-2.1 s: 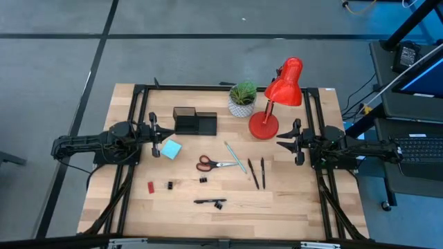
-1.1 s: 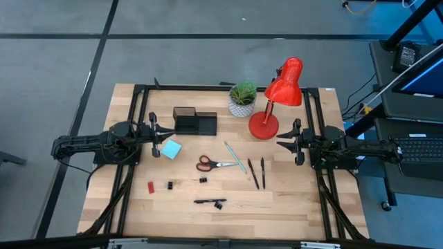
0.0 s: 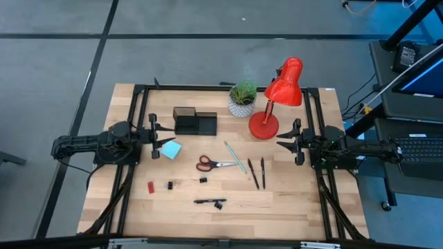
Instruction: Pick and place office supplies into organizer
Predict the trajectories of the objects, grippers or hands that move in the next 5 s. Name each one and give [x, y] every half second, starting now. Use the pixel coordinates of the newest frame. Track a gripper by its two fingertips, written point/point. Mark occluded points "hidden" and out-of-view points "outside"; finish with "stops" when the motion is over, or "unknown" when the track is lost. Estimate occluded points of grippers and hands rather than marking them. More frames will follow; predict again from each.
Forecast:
robot's left gripper: [175, 131]/[176, 137] [177, 131]/[178, 137] [185, 133]/[185, 139] [182, 143]/[182, 149] [181, 153]/[179, 158] [175, 156]/[173, 162] [172, 156]/[171, 161] [171, 153]/[170, 158] [170, 151]/[170, 156] stops

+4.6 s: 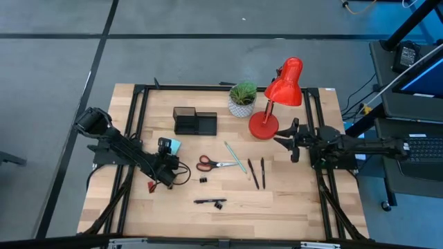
light blue sticky note pad: [171, 147] [170, 146] [170, 144] [172, 144] [177, 142] [189, 139] [204, 135] [212, 129] [211, 124] stops
robot's left gripper: [171, 150]/[170, 155] [171, 150]/[171, 153] [170, 150]/[170, 150] [170, 150]/[170, 150] [174, 149]/[174, 149] [187, 143]/[187, 143] [201, 139]/[201, 139] [208, 132]/[208, 132] [205, 126]/[205, 126] stops

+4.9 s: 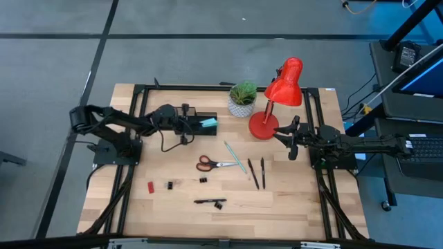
robot's left gripper: [203, 124]/[203, 124] [202, 123]/[202, 123] [202, 122]/[202, 124] [201, 122]/[201, 125] [200, 121]/[201, 126] [196, 120]/[197, 126] [198, 124]/[198, 130] [207, 138]/[207, 143] [208, 142]/[208, 147] [204, 137]/[205, 140] [202, 136]/[203, 137]

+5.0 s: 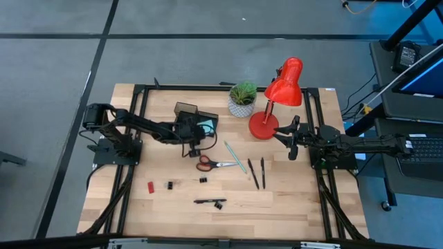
robot's left gripper: [202, 136]/[203, 137] [201, 132]/[202, 134] [203, 136]/[203, 138] [204, 135]/[204, 136] [199, 129]/[199, 130] [201, 131]/[201, 132] [194, 153]/[194, 154] [177, 167]/[180, 172] [165, 183]/[170, 187] stops

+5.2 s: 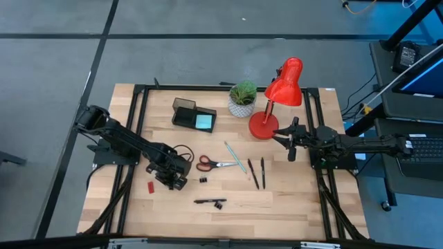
black binder clip: [170, 186] hidden hidden hidden hidden hidden hidden hidden hidden hidden [177, 122]
robot's left gripper: [168, 186]/[169, 187] [176, 182]/[176, 182] [185, 141]/[185, 141] [178, 123]/[178, 123] [180, 120]/[180, 120] [176, 120]/[176, 120] [177, 120]/[178, 120] [177, 119]/[180, 120] [184, 122]/[185, 123] [175, 166]/[178, 167] [159, 183]/[164, 184]

